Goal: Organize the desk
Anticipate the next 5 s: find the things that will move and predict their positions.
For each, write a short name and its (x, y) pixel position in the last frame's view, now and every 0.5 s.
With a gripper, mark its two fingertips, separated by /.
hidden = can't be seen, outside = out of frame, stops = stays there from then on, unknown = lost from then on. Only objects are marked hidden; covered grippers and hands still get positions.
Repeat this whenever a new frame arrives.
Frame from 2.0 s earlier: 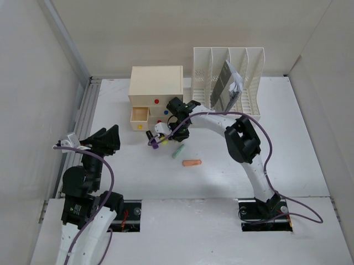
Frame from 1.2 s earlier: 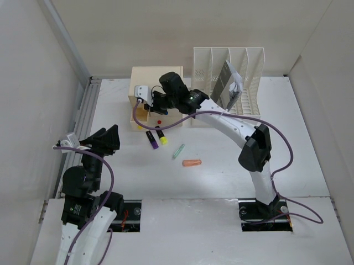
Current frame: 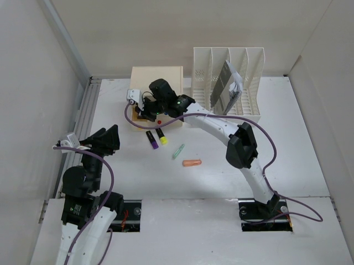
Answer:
small drawer with yellow knob: (140, 118) (140, 117) (141, 111) hidden hidden hidden (142, 109) stops
robot's left gripper: (104, 127)/(115, 124) (104, 127)/(115, 124) (104, 127)/(115, 124) (104, 127)/(115, 124) (104, 127)/(115, 124) (104, 128)/(115, 125) (104, 128)/(115, 126) (141, 131)/(142, 130) (155, 125)/(159, 122) (162, 115)/(164, 112) (163, 112)/(165, 109)
robot's right gripper: (136, 118)/(136, 118) (138, 124)/(138, 124) (143, 108)/(143, 108) (142, 107)/(142, 107) (141, 115)/(141, 115) (147, 112)/(147, 112) (148, 138)/(147, 134) (197, 90)/(197, 90) (195, 99)/(200, 88) (196, 102)/(200, 91) (197, 101)/(202, 90)

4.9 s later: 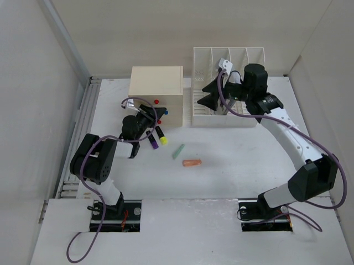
medium drawer with blue knob: (166, 109) (166, 109) (166, 110) (165, 117) stops
robot's left gripper: (163, 111)/(165, 108) (164, 114)/(167, 110) (166, 113)/(168, 111) (166, 125)/(167, 124) (162, 132)/(169, 125) (144, 125)/(145, 125) (123, 119)/(125, 119) (119, 123)/(121, 123) (118, 124)/(120, 123) stops
robot's right gripper: (197, 101)/(201, 90) (198, 100)/(202, 90) (198, 102)/(202, 92) (196, 112)/(199, 98) (181, 139)/(179, 126) (182, 148)/(178, 138) (181, 158)/(177, 152) (176, 153)/(176, 153) (176, 156)/(173, 149) (171, 152)/(170, 151) (176, 158)/(175, 156)

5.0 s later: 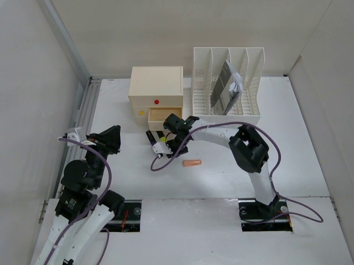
robot's right gripper: (175, 158)/(175, 157) (174, 157)/(172, 154) (173, 154)/(171, 151) (171, 151)/(169, 146) (172, 151)/(171, 150) (164, 133)/(163, 131) (161, 107)/(161, 105) (163, 110)/(164, 104) (180, 143)/(179, 143) (190, 166)/(189, 159) (188, 164)/(188, 157)

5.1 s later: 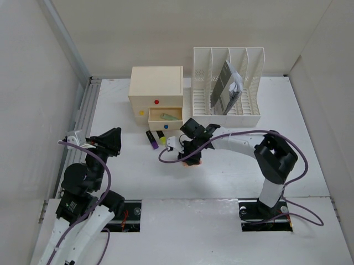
medium drawer with blue knob: (165, 118) (165, 118) (165, 118) (165, 118) (165, 118) (165, 118) (165, 118) (166, 115) (166, 109) stops
robot's left gripper: (115, 128)/(119, 127) (115, 128)/(119, 127) (115, 128)/(119, 127) (115, 128)/(119, 127) (115, 128)/(119, 127) (115, 128)/(119, 127) (115, 128)/(119, 127) (132, 133)/(134, 132) (140, 135)/(144, 133) (152, 131)/(153, 130) (159, 124)/(161, 121)
robot's right gripper: (188, 165)/(188, 158) (188, 168)/(188, 160) (185, 165)/(185, 161) (174, 149)/(174, 145) (162, 118)/(162, 113) (164, 113)/(165, 105) (161, 121)/(161, 121) (164, 120)/(164, 120) (170, 111)/(170, 111) (174, 105)/(176, 99) (182, 100)/(184, 95)

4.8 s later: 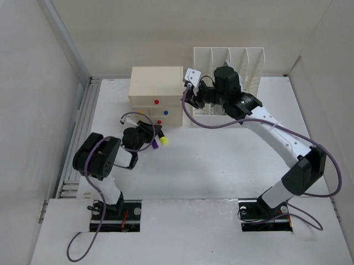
wide drawer with red knob: (159, 118) (159, 118) (159, 118) (159, 118) (158, 119) (158, 125) (157, 132) (159, 130) (158, 127) stops
black highlighter with yellow cap: (161, 135) (161, 135) (161, 135) (161, 135) (161, 136) (161, 139) (160, 146) stops
black highlighter with purple cap: (152, 140) (152, 140) (152, 140) (152, 140) (152, 140) (151, 142) (149, 151) stops
robot's left gripper: (159, 127)/(160, 125) (158, 121)/(161, 117) (156, 124)/(160, 121) (157, 123)/(160, 120) (159, 122)/(161, 120) (158, 133)/(159, 131) (158, 142)/(159, 141) (160, 140)/(162, 139) (158, 136)/(160, 134) (158, 134)/(159, 132) (147, 134)/(154, 127)
robot's right gripper: (181, 98)/(182, 94) (183, 101)/(184, 96) (183, 102)/(185, 97) (186, 102)/(188, 98) (186, 103)/(187, 99) (186, 104)/(187, 99) (185, 104)/(187, 100) (186, 104)/(187, 99) (186, 104)/(188, 99) (186, 105)/(188, 98) (180, 124)/(182, 106)

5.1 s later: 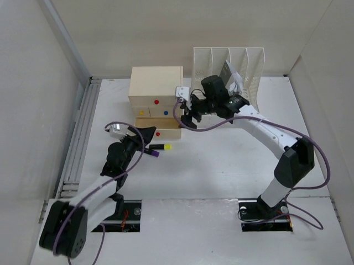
black highlighter with yellow cap: (160, 147) (160, 147) (160, 147) (160, 146) (152, 136) hidden hidden hidden (170, 122) stops
robot's left gripper: (146, 132)/(154, 127) (112, 128)/(120, 127) (111, 134)/(125, 133) stops
robot's right gripper: (178, 126)/(179, 109) (166, 149)/(166, 140) (166, 151)/(166, 140) (165, 148)/(165, 145) (159, 139)/(159, 134) (165, 121)/(166, 116) (166, 124)/(168, 117) (152, 148)/(152, 141) (149, 161)/(151, 153) (149, 158)/(152, 150) (151, 155)/(152, 151)

